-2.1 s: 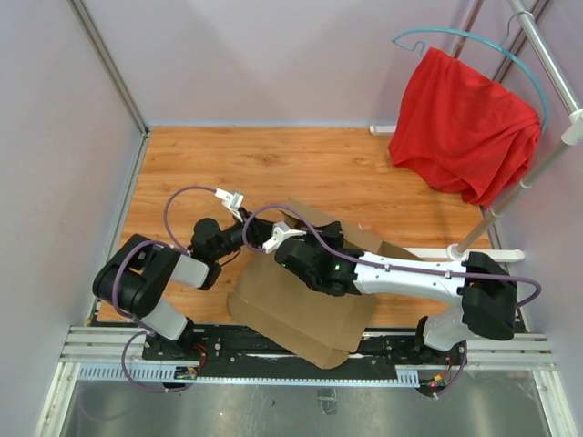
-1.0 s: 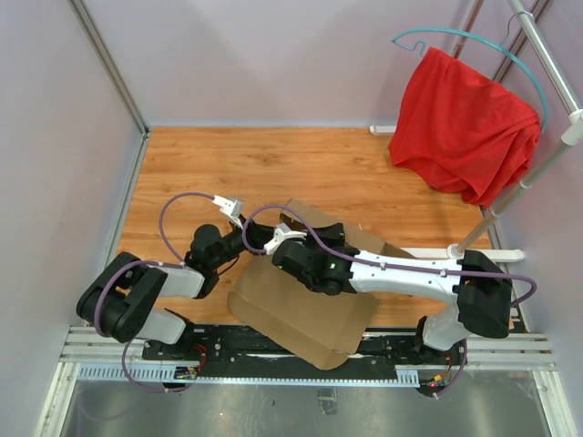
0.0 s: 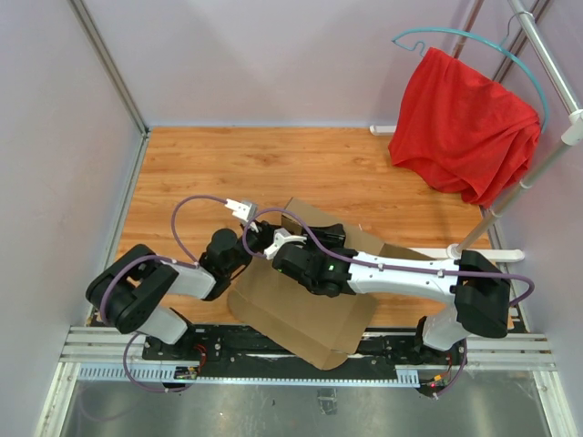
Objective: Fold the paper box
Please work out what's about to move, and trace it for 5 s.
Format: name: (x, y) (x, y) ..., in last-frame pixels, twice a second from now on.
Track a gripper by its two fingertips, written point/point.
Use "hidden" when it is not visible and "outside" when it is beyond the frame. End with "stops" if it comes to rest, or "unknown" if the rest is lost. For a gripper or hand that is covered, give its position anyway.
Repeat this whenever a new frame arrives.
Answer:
brown cardboard box: (313, 282) (311, 279) (312, 277) (315, 272) (316, 275) (317, 266) (310, 255) stops
robot's left gripper: (283, 227)/(293, 232) (287, 224)/(287, 224) (286, 223)/(286, 223) (278, 220)/(278, 220) (268, 232)/(268, 232) (265, 235)/(265, 235) (243, 246)/(250, 244) (254, 244)/(266, 242) (236, 222)/(251, 217) (229, 140)/(244, 136) (256, 147)/(264, 147)
robot's right gripper: (335, 239)/(338, 226) (334, 240)/(338, 226) (330, 236)/(345, 214) (344, 218)/(368, 199) (349, 230)/(373, 213) (354, 232)/(381, 217) (364, 222)/(393, 211) (356, 225)/(385, 212) (340, 242)/(362, 228) (304, 261)/(320, 242) (269, 274)/(287, 250)

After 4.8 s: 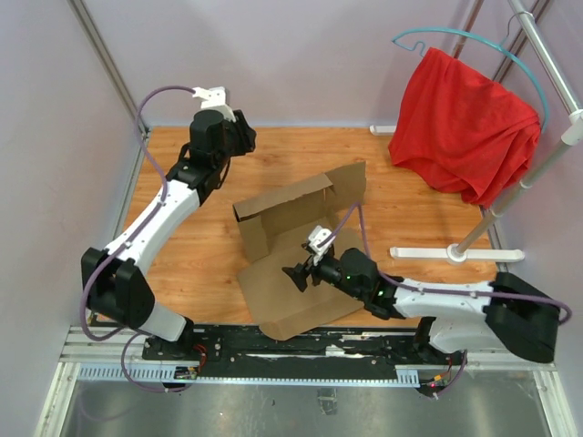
robot's left gripper: (244, 133)/(255, 132) (262, 164)/(270, 164) (264, 175)/(270, 176) (272, 187)/(274, 187) (280, 194)/(281, 195) (277, 196)/(278, 196) (276, 198)/(277, 198) (275, 198)/(275, 198) (275, 199)/(276, 199) (281, 202)/(281, 202) (284, 204)/(285, 205)
robot's right gripper: (282, 267)/(300, 245) (255, 266)/(273, 243) (238, 257)/(259, 235) (235, 248)/(256, 229) (241, 243)/(259, 229) (252, 252)/(278, 234) (254, 262)/(280, 241) (253, 280)/(275, 257) (241, 274)/(265, 251) (243, 259)/(269, 239) (248, 249)/(266, 237)

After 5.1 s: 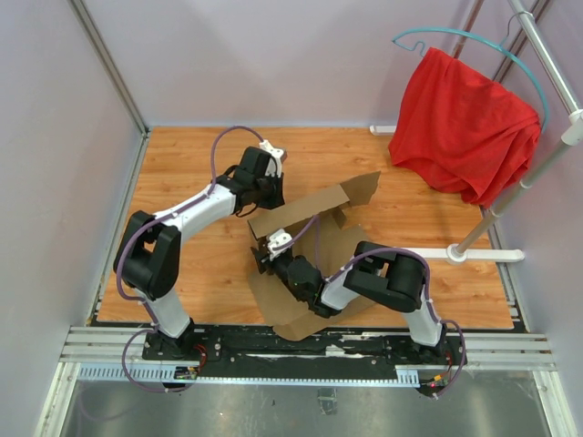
robot's right gripper: (251, 246)/(265, 237) (255, 241)/(256, 240) (250, 247)/(263, 235) (257, 241)/(264, 235) (250, 236)/(251, 235) (247, 243)/(256, 233) (254, 246)/(257, 243) (250, 257)/(267, 240) (274, 254)/(293, 232) (329, 231)/(353, 219) (372, 199)/(401, 197)

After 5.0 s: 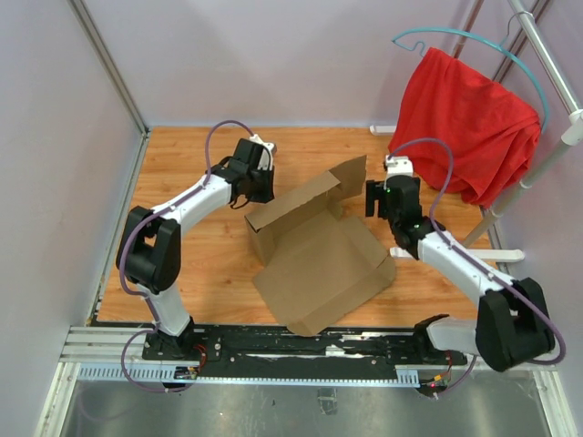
robot's right gripper: (372, 199)/(400, 197) (361, 184)/(382, 175) (352, 186)/(367, 174) (348, 179)/(357, 167) (347, 188)/(351, 183) (341, 190)/(349, 184) (344, 193)/(353, 188) (347, 193)/(351, 191) (335, 195)/(339, 193) (329, 218)/(339, 212) (323, 221)/(335, 205)

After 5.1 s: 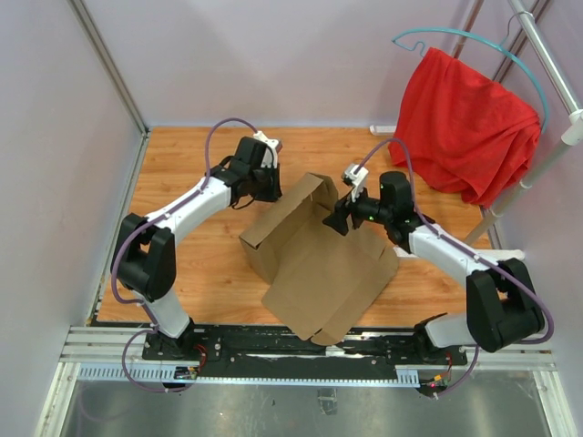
robot's left gripper: (282, 198)/(283, 198) (285, 199)/(285, 199) (285, 199)/(286, 200) (288, 201)/(288, 201) (287, 201)/(288, 201) (291, 204)/(291, 204) (291, 205)/(292, 205) (288, 206)/(289, 206) (288, 207)/(289, 207) (287, 206)/(287, 206) (263, 192)/(264, 193)
robot's right gripper: (323, 220)/(335, 204) (356, 194)/(369, 182) (348, 194)/(358, 186) (341, 197)/(345, 188) (326, 213)/(330, 202) (318, 209)/(321, 200) (314, 204)/(315, 202) (308, 203)/(309, 202) (303, 214)/(310, 205) (306, 210)/(307, 210) (316, 204)/(316, 203)

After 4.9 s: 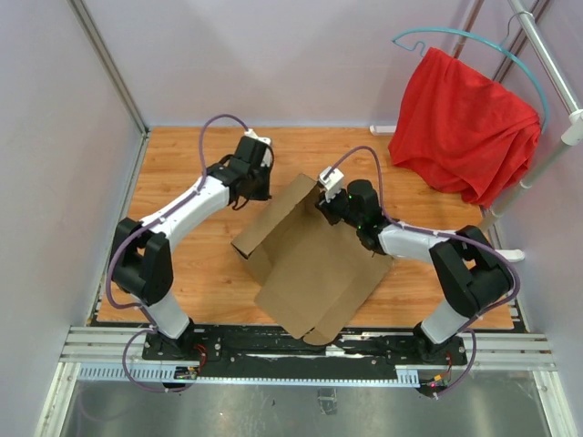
brown cardboard box: (312, 258) (313, 245) (309, 247) (299, 251) (293, 250) (296, 245) (301, 235) (307, 225) (311, 214) (325, 240) (309, 239)
robot's left gripper: (265, 194)/(267, 194) (242, 178)/(244, 178) (217, 178)/(222, 177) (229, 185)/(234, 185) (235, 198)/(240, 197) (226, 195)/(235, 194) (230, 203)/(240, 202) (237, 210)/(241, 209) (247, 234)/(249, 233) (267, 266)/(270, 263) (259, 280)/(262, 275)
robot's right gripper: (315, 204)/(316, 204) (318, 197)/(318, 196) (302, 192)/(303, 191) (301, 208)/(312, 191) (323, 213)/(339, 200) (332, 245)/(347, 232) (332, 251)/(346, 237) (331, 250)/(346, 237) (333, 248)/(349, 235) (334, 246)/(355, 238) (343, 255)/(373, 246)

